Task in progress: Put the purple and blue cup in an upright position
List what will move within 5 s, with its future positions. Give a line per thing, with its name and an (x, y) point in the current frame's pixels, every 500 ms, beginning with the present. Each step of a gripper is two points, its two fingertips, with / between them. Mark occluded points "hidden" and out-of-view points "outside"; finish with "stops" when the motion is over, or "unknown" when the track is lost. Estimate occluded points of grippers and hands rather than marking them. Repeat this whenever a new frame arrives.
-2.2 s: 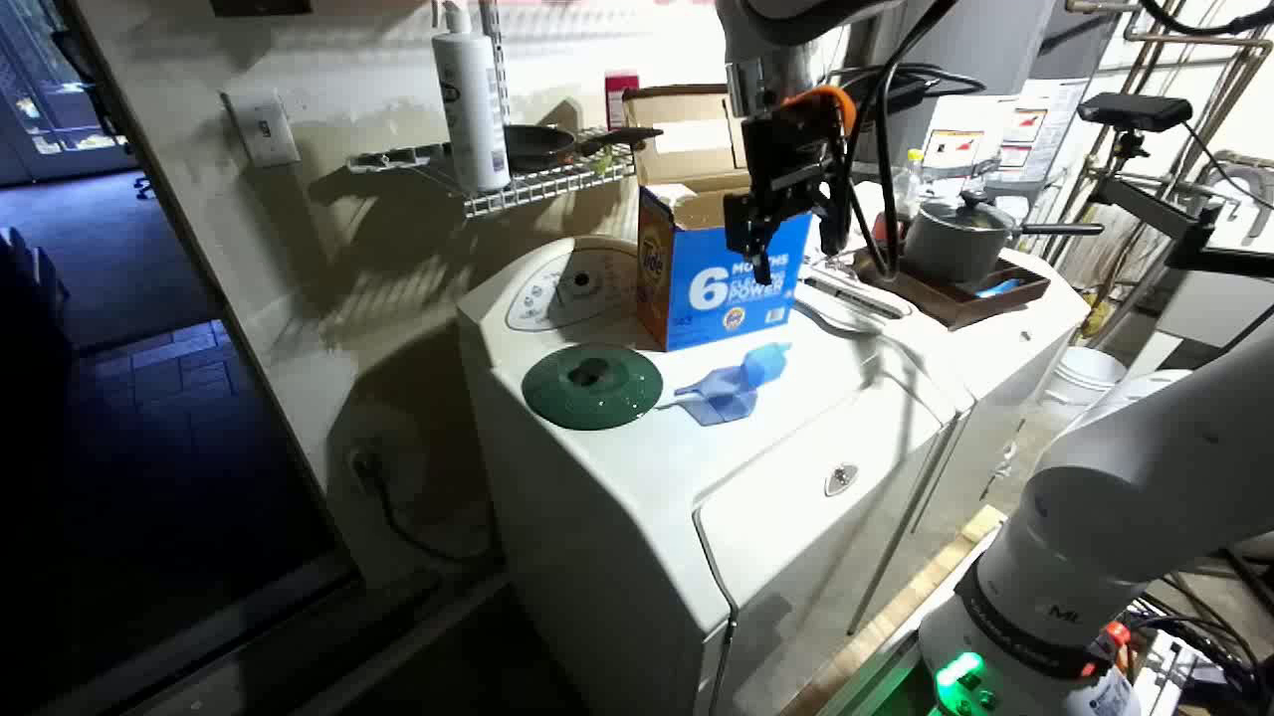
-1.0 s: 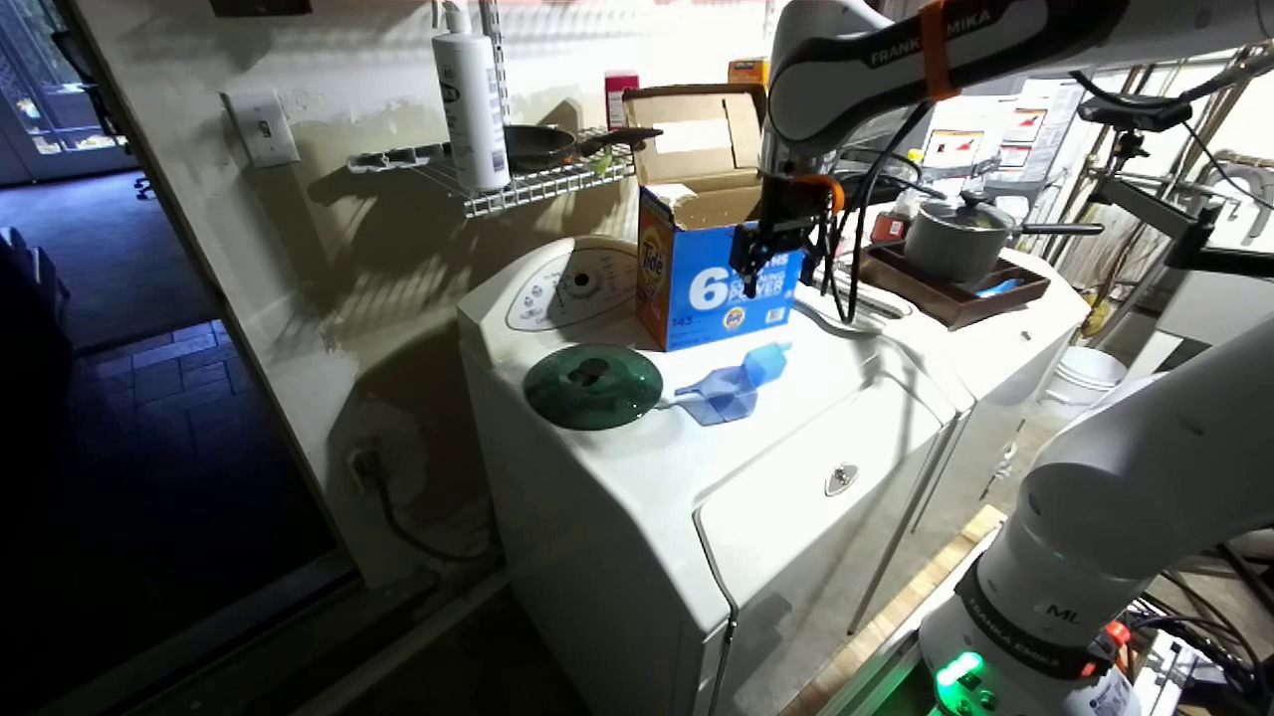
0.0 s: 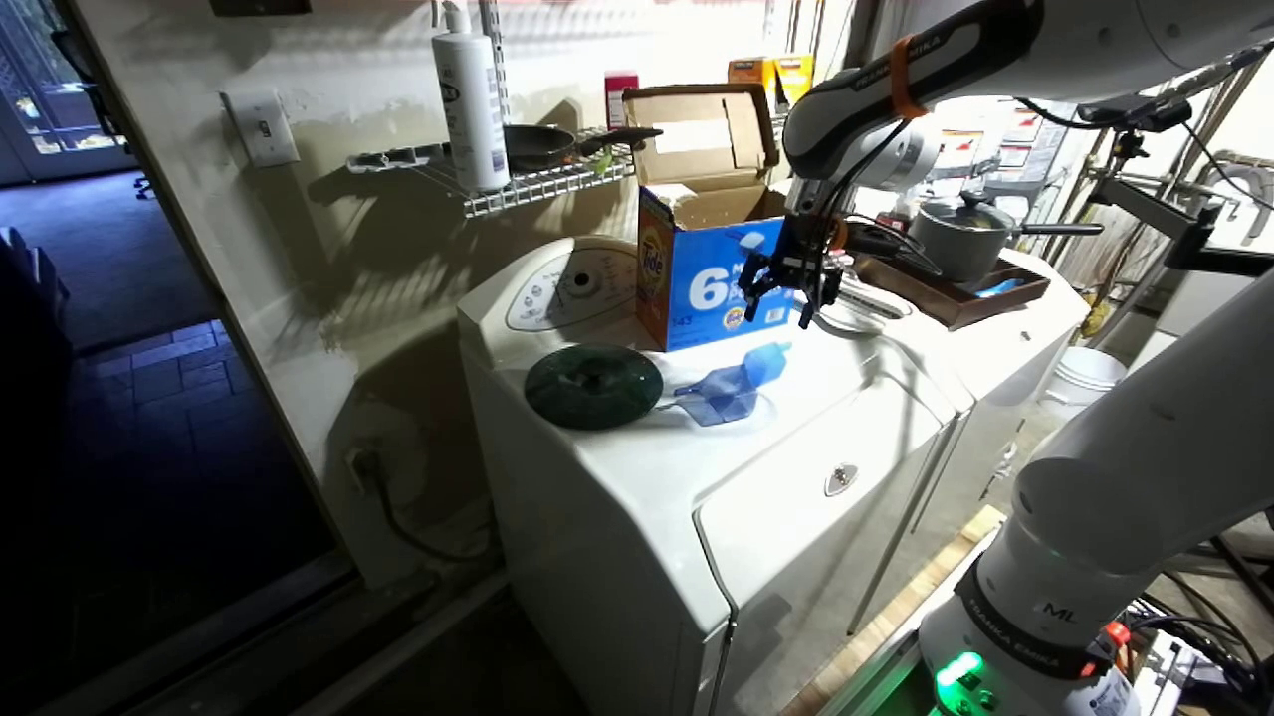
gripper: (801, 327)/(751, 320) (803, 346)/(753, 332) (796, 361)/(746, 348) (783, 377)/(733, 365) (771, 379)/(726, 369) (754, 382)/(734, 378) (738, 380)/(737, 379) (734, 365)/(733, 365) (716, 360)/(714, 361) (707, 364)/(706, 364) (702, 362)/(701, 362)

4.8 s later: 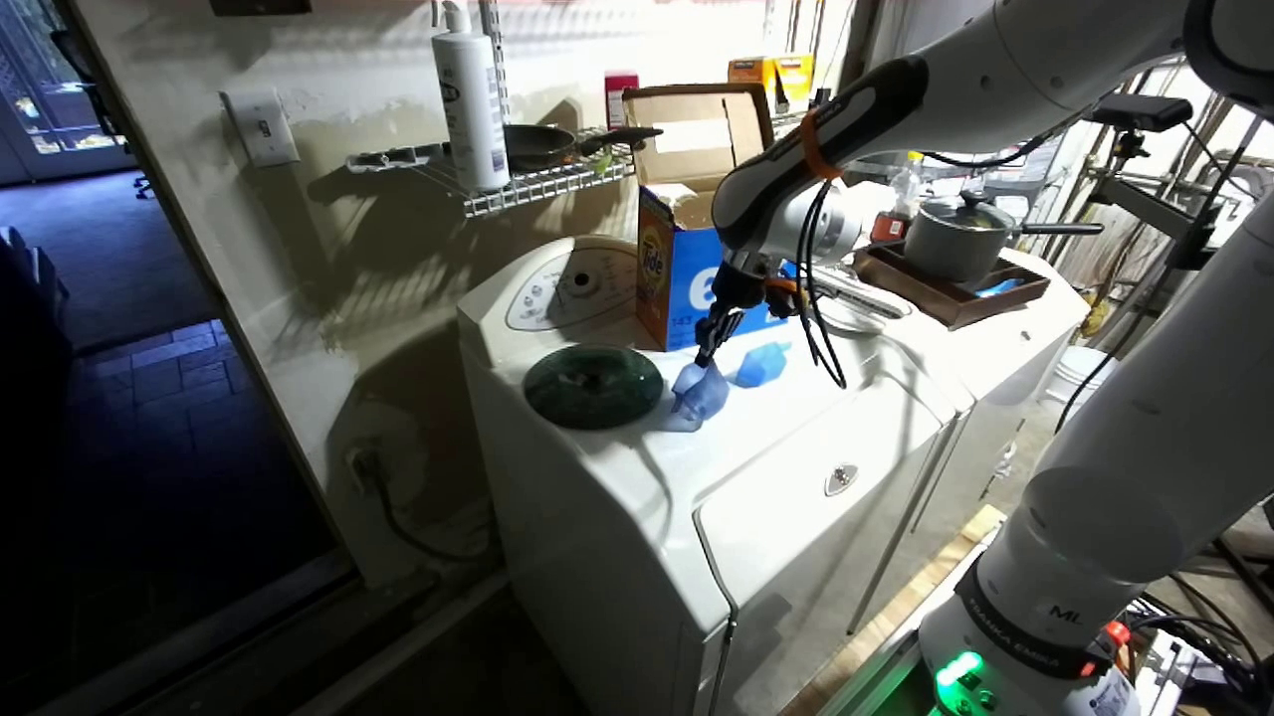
gripper: (702, 364)/(701, 365) (706, 359)/(705, 359) (699, 360)/(699, 361) (691, 368)/(690, 369) (689, 363)/(686, 373) (703, 334)/(689, 351) (738, 335)/(708, 344) (770, 327)/(727, 330) (814, 319)/(762, 318) (835, 319)/(781, 321) (829, 330)/(777, 333)

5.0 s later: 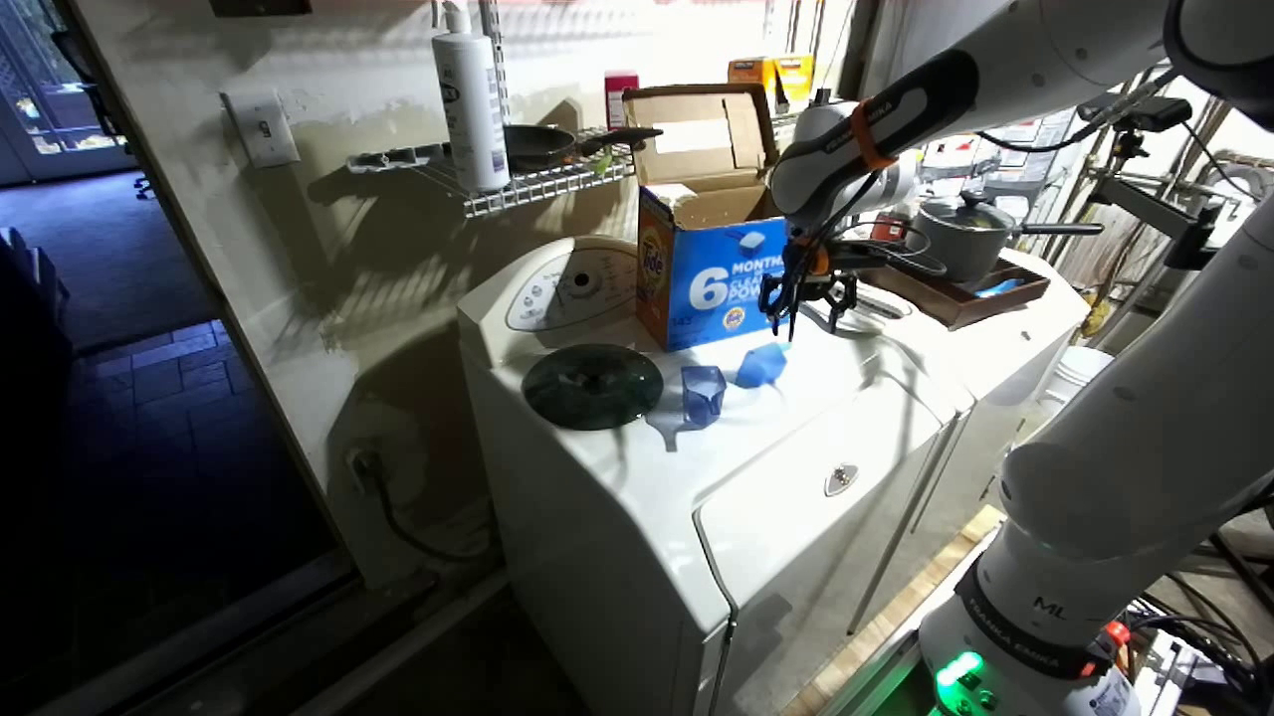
small light blue scoop cup: (760, 366) (760, 366) (760, 366) (760, 366) (759, 366) (755, 368) (741, 364) (729, 364) (724, 364) (725, 365) (734, 366)
gripper: (829, 330)/(777, 333) (818, 340)/(768, 343) (805, 340)/(755, 343) (802, 345)/(756, 348) (792, 351)/(764, 353) (776, 351)/(771, 351) (761, 342)/(756, 343) (741, 343)/(737, 343) (731, 341)/(727, 342) (742, 346)/(723, 353) (757, 331)/(720, 346)

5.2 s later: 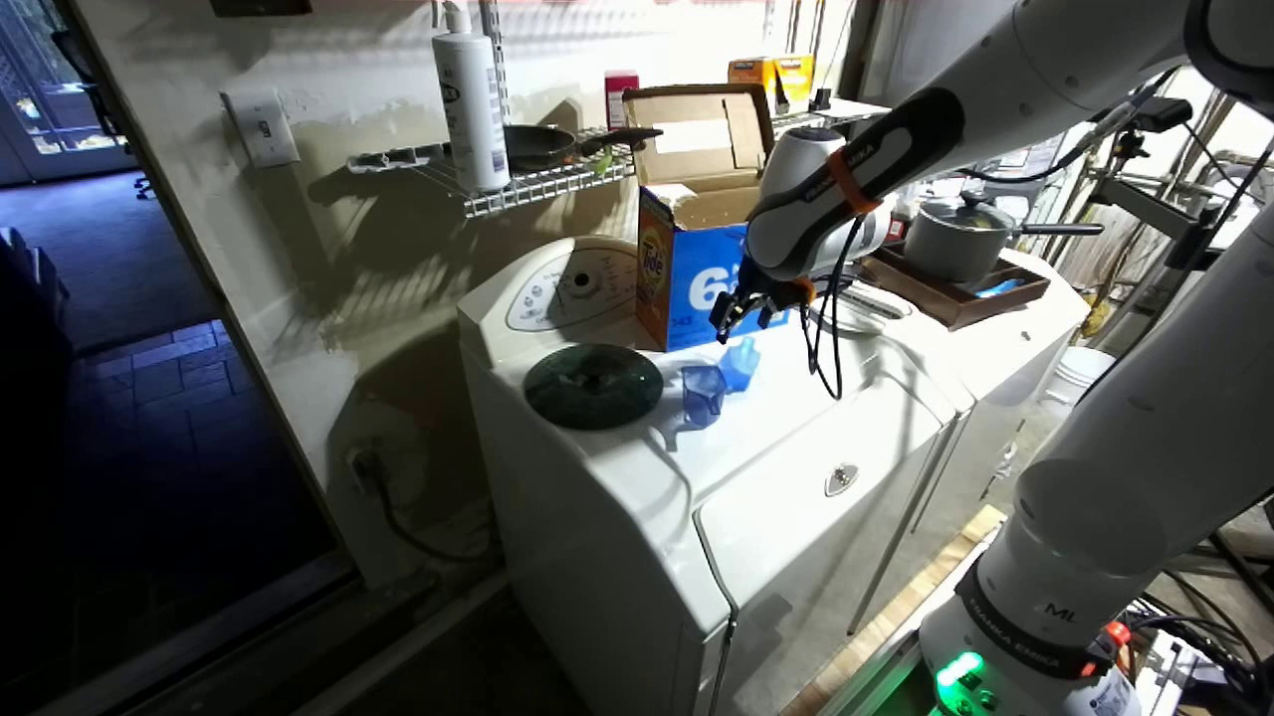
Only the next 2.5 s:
gripper: (759, 326)/(721, 341) (758, 313)/(719, 328) (759, 297)/(717, 310) (769, 294)/(719, 302) (778, 288)/(724, 291) unknown

